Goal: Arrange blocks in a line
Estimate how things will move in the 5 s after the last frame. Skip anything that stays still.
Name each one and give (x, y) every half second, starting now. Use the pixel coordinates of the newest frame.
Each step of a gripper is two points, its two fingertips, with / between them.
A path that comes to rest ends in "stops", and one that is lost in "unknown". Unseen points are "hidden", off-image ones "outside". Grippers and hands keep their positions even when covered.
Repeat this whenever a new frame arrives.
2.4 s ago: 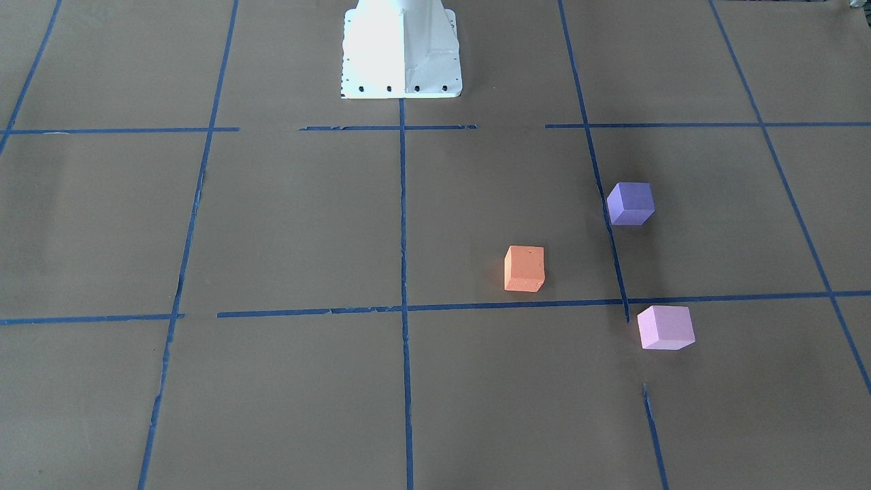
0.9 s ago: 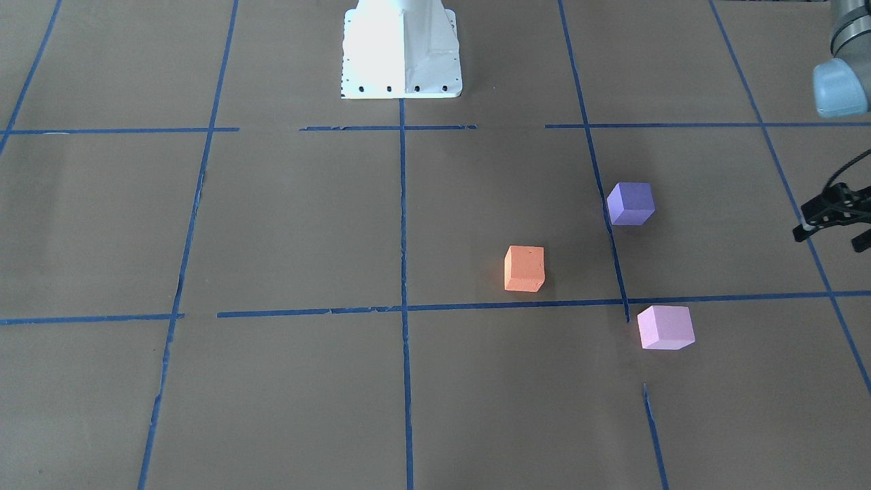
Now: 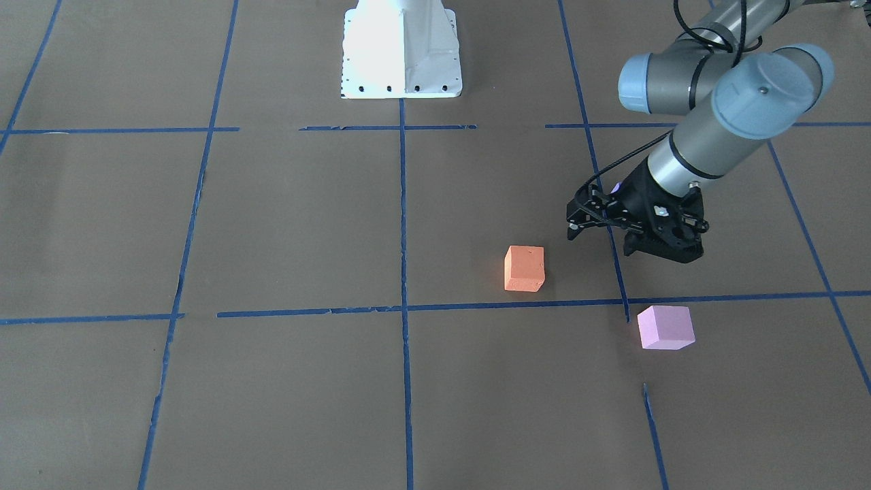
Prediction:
orange block: (524, 268) (524, 268) (524, 268) (524, 268) (524, 268) (524, 268) (524, 268) (524, 268) (544, 266) (584, 263) (634, 262)
robot's left gripper: (621, 251)/(569, 236) (595, 250)/(544, 238) (592, 256)/(540, 246) (568, 260)/(518, 252) (560, 273)/(510, 268) (549, 268)/(501, 263) (548, 273)/(502, 268) (541, 277)/(505, 273) (538, 272)/(509, 268) (592, 266)/(561, 263) (686, 267)/(655, 264)

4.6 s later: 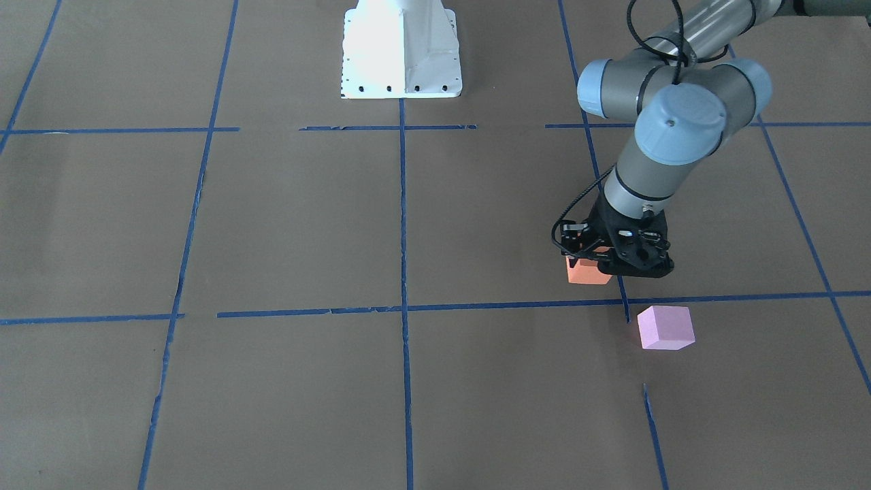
orange block: (588, 263) (639, 262) (683, 262) (669, 268) (656, 267) (645, 267) stops
robot's left gripper: (603, 267)/(572, 264) (690, 266)/(660, 263) (696, 268)/(667, 265) (680, 274)/(653, 273) (660, 274)/(634, 273) (655, 274)/(629, 272) (659, 273)/(626, 271) (668, 273)/(623, 270) (698, 267)/(648, 265) (734, 263)/(679, 260) (859, 280)/(798, 275)

